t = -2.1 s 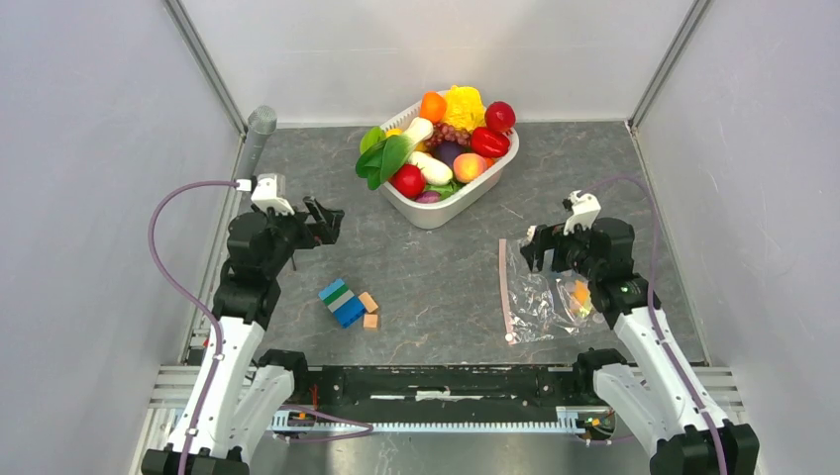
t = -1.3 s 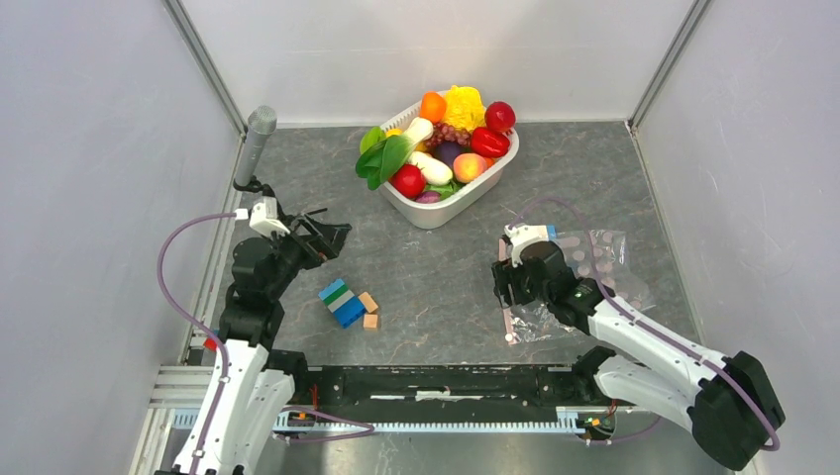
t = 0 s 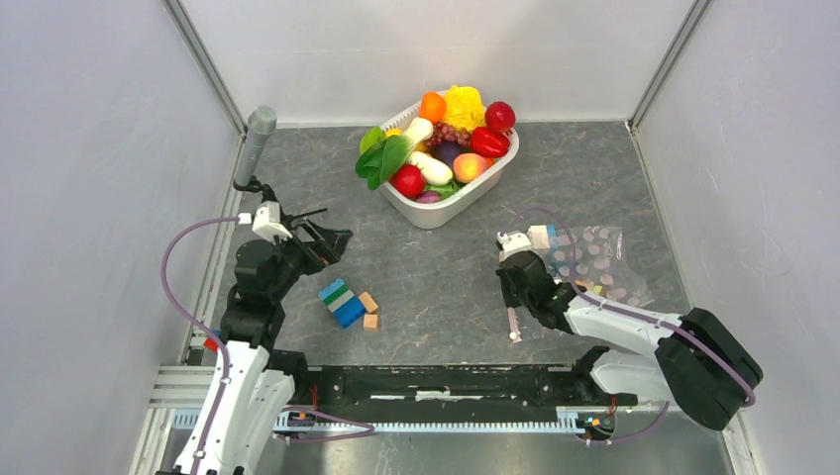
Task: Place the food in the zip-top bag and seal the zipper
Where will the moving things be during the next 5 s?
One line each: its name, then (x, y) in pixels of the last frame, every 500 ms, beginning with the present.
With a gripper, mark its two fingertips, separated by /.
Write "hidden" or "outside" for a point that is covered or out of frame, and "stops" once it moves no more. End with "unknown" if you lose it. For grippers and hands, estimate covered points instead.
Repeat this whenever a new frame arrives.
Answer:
clear zip-top bag: (568, 283) (549, 276) (541, 273) (539, 273) (537, 271) (533, 269) (530, 269) (530, 269) (526, 266) (522, 262) (518, 259)
robot's left gripper: (324, 242)/(349, 231) (336, 247)/(359, 238) (363, 262)/(386, 257) (384, 290)/(406, 291) (413, 300)/(436, 303) (456, 278)/(472, 281) (465, 276)/(476, 278) (476, 276)/(476, 276) (470, 269)/(470, 269) (465, 265)/(465, 265) (462, 265)/(462, 265)
robot's right gripper: (506, 286)/(506, 286) (488, 282)/(488, 282) (482, 277)/(482, 277) (482, 277)/(482, 277) (482, 276)/(482, 276) (479, 278)/(479, 278) (478, 278)/(478, 278) (480, 278)/(480, 278) (480, 275)/(492, 269) (460, 298)/(482, 282) (465, 284)/(480, 277)

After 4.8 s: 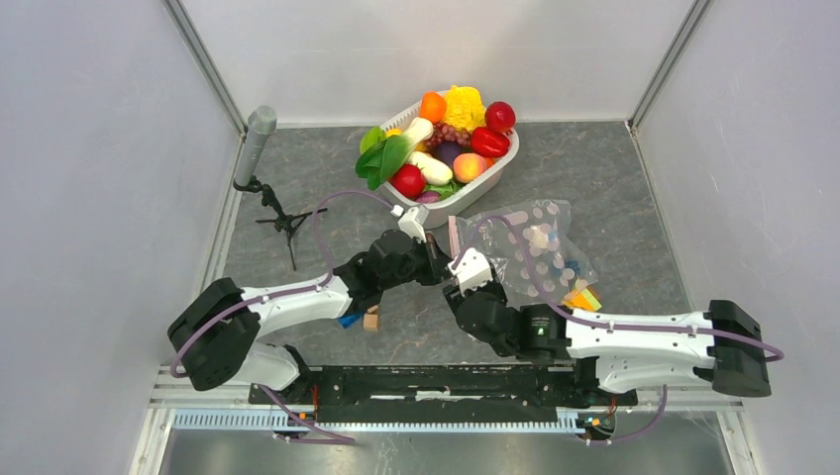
clear zip-top bag: (520, 260) (516, 257) (516, 258) (517, 264) (516, 264) (515, 263) (514, 260) (512, 257) (523, 255) (525, 243) (523, 240)
robot's left gripper: (463, 267)/(463, 267) (461, 266)/(461, 266) (462, 267)/(462, 267) (464, 271)/(464, 271) (460, 267)/(460, 267) (458, 269)/(458, 269) (458, 269)/(458, 269) (451, 272)/(451, 272) (454, 275)/(454, 275) (443, 272)/(469, 277) (415, 252)/(446, 264)
robot's right gripper: (455, 291)/(477, 279) (473, 279)/(481, 276) (470, 265)/(486, 259) (458, 249)/(478, 241) (467, 256)/(475, 252) (472, 269)/(480, 265) (470, 283)/(481, 277) (480, 279)/(480, 279) (507, 266)/(507, 266) (515, 252)/(515, 252) (504, 253)/(504, 253)

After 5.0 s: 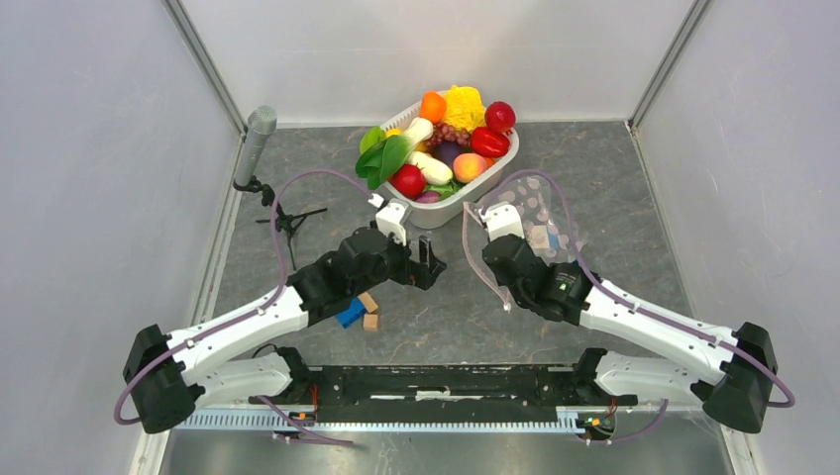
green and white bok choy: (391, 152) (391, 152) (391, 152) (391, 152) (392, 153) (392, 153) (392, 151) (397, 154) (410, 189) (428, 261) (432, 263)
robot's left gripper: (412, 251)/(444, 263) (385, 161)/(422, 174) (383, 137)/(417, 153) (373, 139)/(406, 154) (378, 149)/(404, 162) (388, 158)/(394, 161) (387, 159)/(390, 160) (388, 156)/(390, 158) (394, 188)/(396, 190) (416, 270)/(418, 272) (421, 272)/(422, 274)

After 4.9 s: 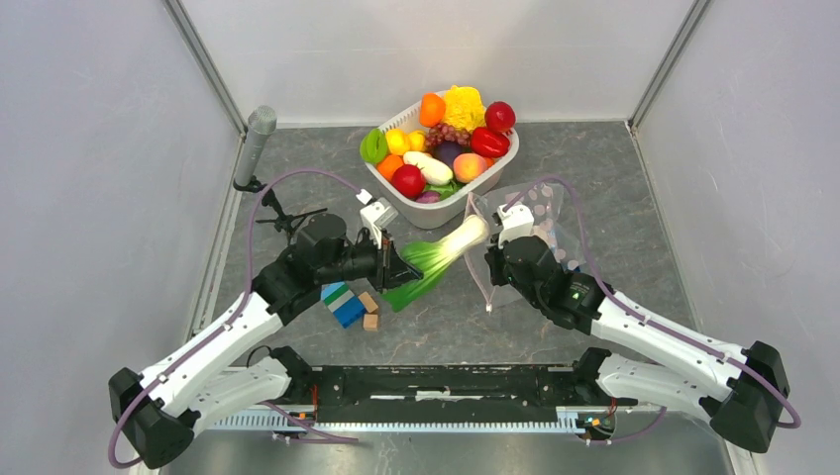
clear zip-top bag: (522, 244) (520, 252) (514, 251) (511, 256) (507, 261) (505, 269) (493, 271) (487, 250) (486, 261) stops
green and white bok choy: (432, 262) (434, 265) (433, 269) (453, 271) (471, 260) (483, 264) (479, 282) (474, 263) (475, 280) stops
robot's left gripper: (420, 271)/(422, 273) (423, 273)/(425, 274) (418, 275)/(419, 277) (437, 276)/(439, 277) (443, 266)/(449, 269) (458, 262)/(469, 270) (437, 247)/(462, 268) (402, 234)/(433, 252) (427, 261)/(450, 276) (429, 270)/(450, 284) (436, 266)/(448, 272)
robot's right gripper: (488, 254)/(488, 254) (484, 260)/(484, 260) (482, 260)/(482, 260) (469, 271)/(469, 271) (460, 281)/(460, 281) (461, 285)/(461, 285) (479, 269)/(479, 269) (497, 250)/(497, 250) (486, 263)/(486, 263) (481, 264)/(481, 264) (478, 263)/(478, 263)

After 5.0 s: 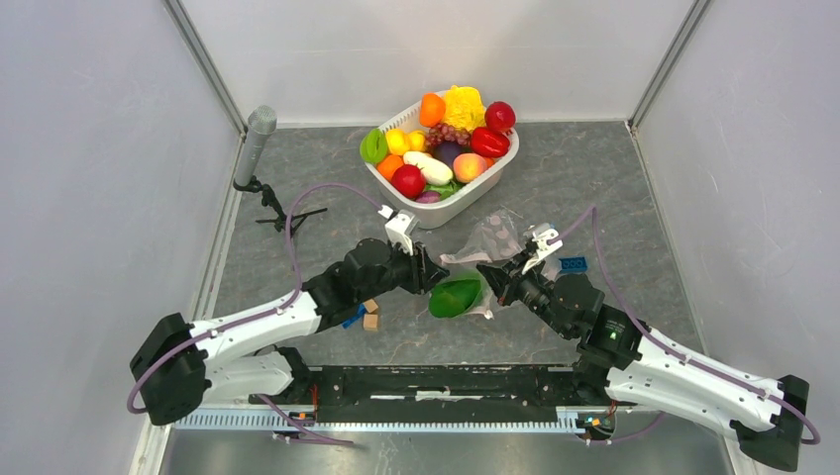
green and white bok choy: (471, 281) (471, 275) (488, 262) (489, 268) (491, 277) (492, 282) stops
red tomato: (408, 181) (408, 181) (408, 181) (408, 181) (408, 181) (408, 181) (408, 181) (408, 181) (408, 182) (410, 189) (419, 221)
robot's left gripper: (439, 266)/(448, 270) (453, 253)/(453, 253) (471, 211)/(471, 211) (453, 235)/(461, 239) (416, 225)/(447, 242) (409, 161)/(441, 182) (399, 171)/(430, 188) (394, 167)/(425, 181) (399, 175)/(424, 187) (395, 172)/(422, 185) (407, 211)/(429, 225)
robot's right gripper: (478, 263)/(478, 263) (483, 260)/(483, 260) (516, 241)/(516, 241) (497, 249)/(497, 249) (495, 255)/(495, 255) (497, 260)/(497, 260) (496, 263)/(496, 263) (494, 264)/(494, 264) stops

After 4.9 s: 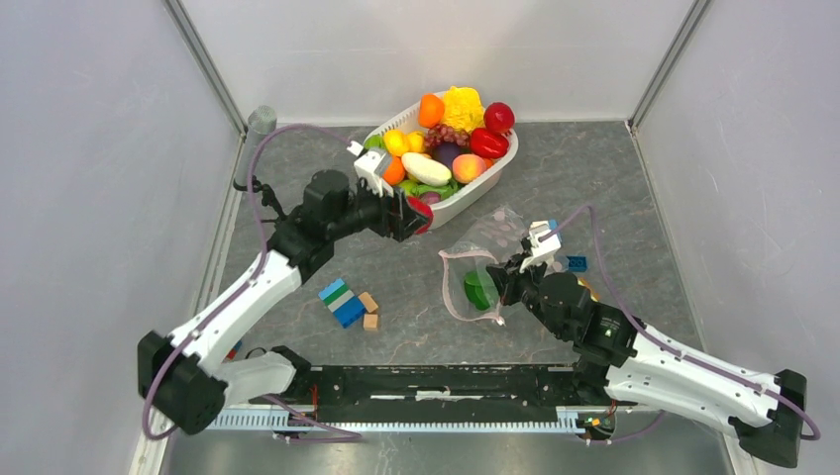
clear zip-top bag: (483, 266) (480, 261) (478, 263) (477, 265) (479, 277) (484, 273) (490, 269) (495, 270) (500, 270) stops
green and white bok choy: (491, 286) (486, 281) (480, 282) (477, 286) (480, 301) (485, 295) (491, 290) (496, 289) stops
red tomato: (416, 215) (441, 274) (446, 257) (455, 244) (473, 265) (500, 280) (516, 284) (522, 280) (529, 277) stops
robot's left gripper: (405, 206)/(428, 218) (435, 260)/(451, 277) (440, 250)/(460, 264) (444, 231)/(467, 246) (456, 226)/(481, 246) (439, 217)/(464, 242) (407, 213)/(439, 229) (412, 181)/(447, 192) (418, 155)/(450, 169) (411, 152)/(434, 177) (415, 150)/(428, 181)
robot's right gripper: (489, 265)/(489, 265) (474, 254)/(474, 254) (468, 253)/(468, 253) (462, 248)/(462, 248) (469, 246)/(469, 246) (490, 240)/(490, 240) (526, 237)/(526, 237) (539, 234)/(539, 234) (512, 250)/(512, 250) stops

